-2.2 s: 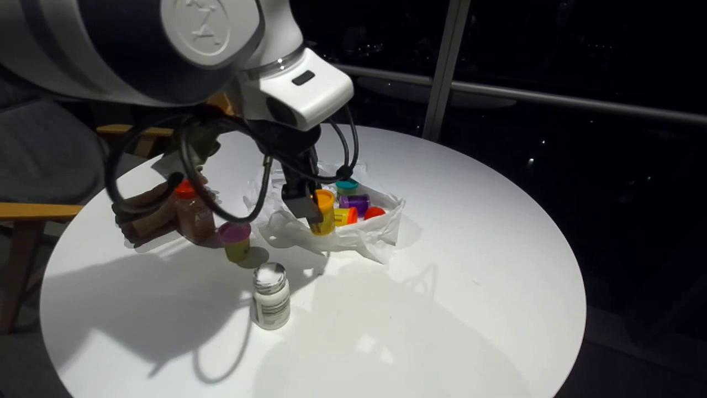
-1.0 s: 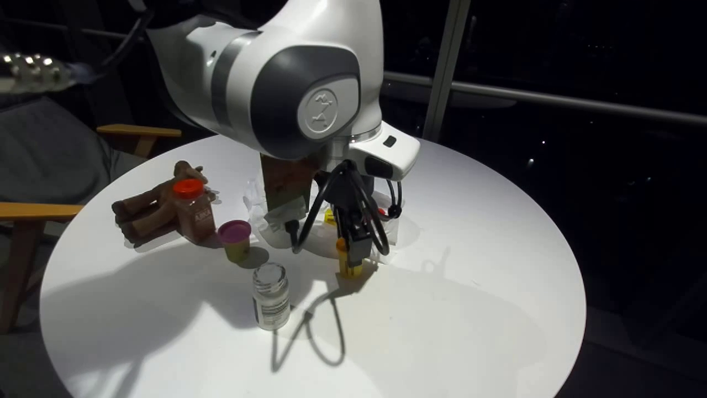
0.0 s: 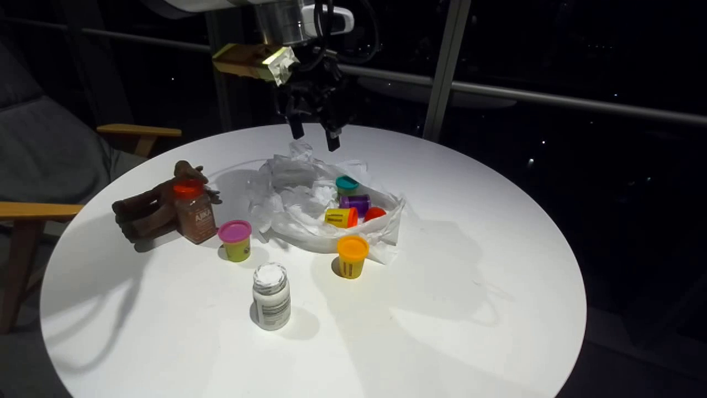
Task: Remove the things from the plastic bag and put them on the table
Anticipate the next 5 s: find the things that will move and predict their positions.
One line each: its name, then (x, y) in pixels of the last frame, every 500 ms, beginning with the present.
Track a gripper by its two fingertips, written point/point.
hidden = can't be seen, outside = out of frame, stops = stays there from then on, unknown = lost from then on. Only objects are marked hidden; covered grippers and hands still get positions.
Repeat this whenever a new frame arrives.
yellow tub with teal lid: (347, 191) (347, 191) (347, 191) (347, 191) (348, 188) (348, 165) (321, 153) (276, 184) (271, 226) (268, 244) (265, 258)
gripper: (335, 149)/(301, 139) (331, 178)/(297, 171) (344, 194)/(310, 187) (361, 192)/(328, 187) (359, 192)/(341, 189) (367, 171)/(350, 169) (340, 140)/(322, 139) (292, 183)/(275, 180) (288, 229)/(270, 222) (279, 262)/(261, 254) (324, 218)/(289, 208)

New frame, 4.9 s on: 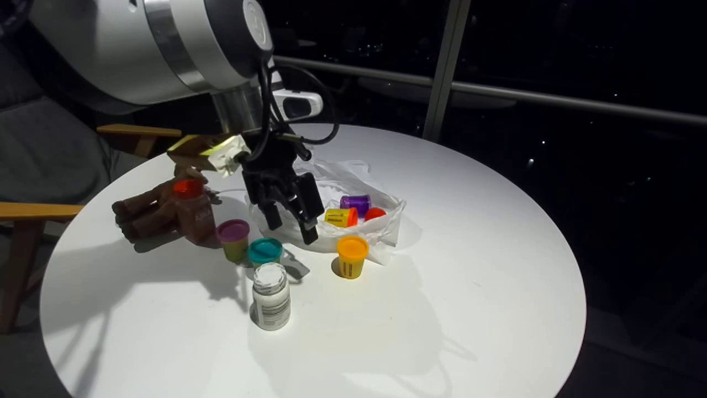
yellow tub with red lid: (341, 218) (341, 218) (341, 218) (341, 218) (339, 199) (336, 172) (303, 163) (244, 171) (175, 190) (132, 220) (142, 238)
gripper: (310, 241)/(277, 229) (349, 173)/(311, 168) (356, 208)/(317, 200) (359, 219)/(321, 211) (354, 225)/(331, 220) (360, 192)/(339, 190) (314, 154)/(291, 155) (247, 174)/(222, 177) (196, 193)/(167, 193) (141, 227)/(105, 222) (159, 249)/(126, 247)

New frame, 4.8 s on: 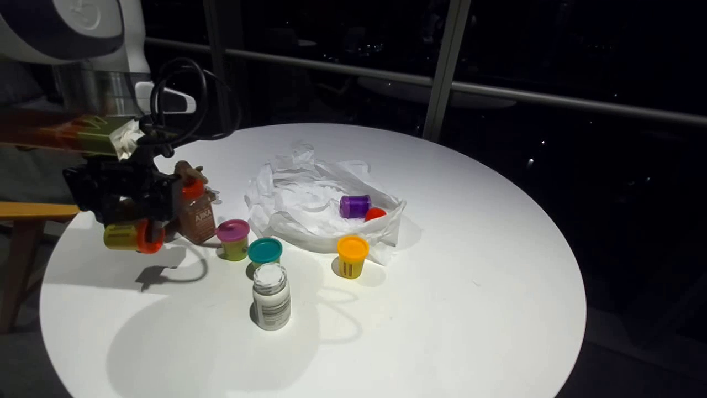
yellow tub with red lid: (134, 235) (154, 243) (164, 246) (170, 247) stops
purple container: (355, 206) (355, 206) (355, 206) (355, 206) (355, 206) (355, 206) (354, 203) (352, 184) (350, 164) (312, 153) (232, 153)
white plastic bag: (325, 207) (325, 207) (325, 207) (325, 207) (325, 207) (325, 207) (325, 206) (328, 201) (330, 196) stops
gripper: (154, 240)/(120, 238) (168, 248)/(135, 248) (201, 222)/(148, 225) (240, 176)/(195, 178) (328, 154)/(291, 149) (343, 205)/(322, 188) (353, 208)/(345, 187) (357, 209)/(355, 195) (358, 186)/(356, 177) (314, 138)/(310, 129) (230, 150)/(226, 140)

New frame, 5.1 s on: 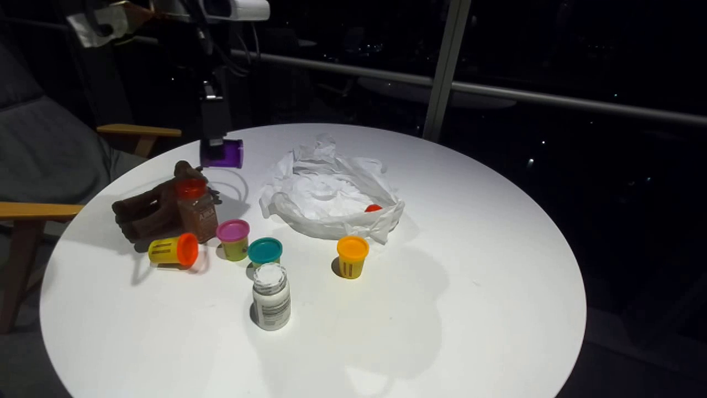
purple container: (221, 153) (160, 215) (174, 259) (196, 283) (205, 278) stops
gripper: (219, 158)/(215, 147) (150, 220)/(145, 206) (175, 267)/(162, 256) (202, 283)/(185, 277) (227, 261)/(196, 251) (298, 184)/(271, 171) (361, 165)/(339, 148) (365, 191)/(349, 174) (372, 199)/(355, 184) (370, 205)/(352, 192) (368, 217)/(350, 203)

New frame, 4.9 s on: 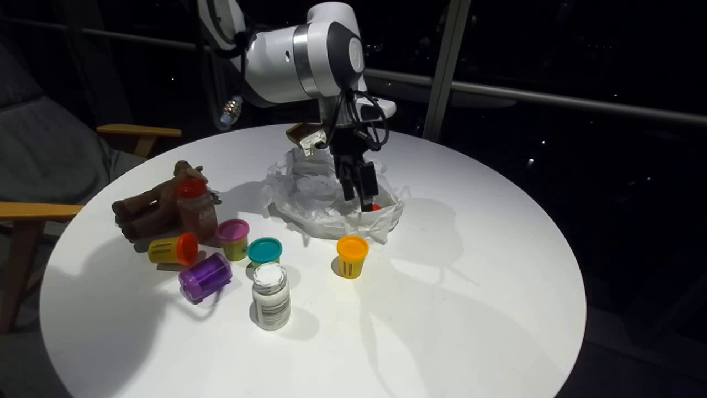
red ball: (373, 213) (373, 213) (373, 213) (374, 206) (376, 198) (383, 151) (375, 201) (363, 269) (358, 301) (360, 305) (362, 310)
gripper: (368, 215)/(351, 201) (375, 218)/(357, 204) (381, 218)/(364, 204) (378, 219)/(369, 212) (381, 202)/(373, 195) (388, 156)/(380, 149) (382, 202)/(376, 191) (365, 280)/(361, 263) (360, 313)/(357, 294) (374, 319)/(369, 285) (383, 246)/(375, 214)

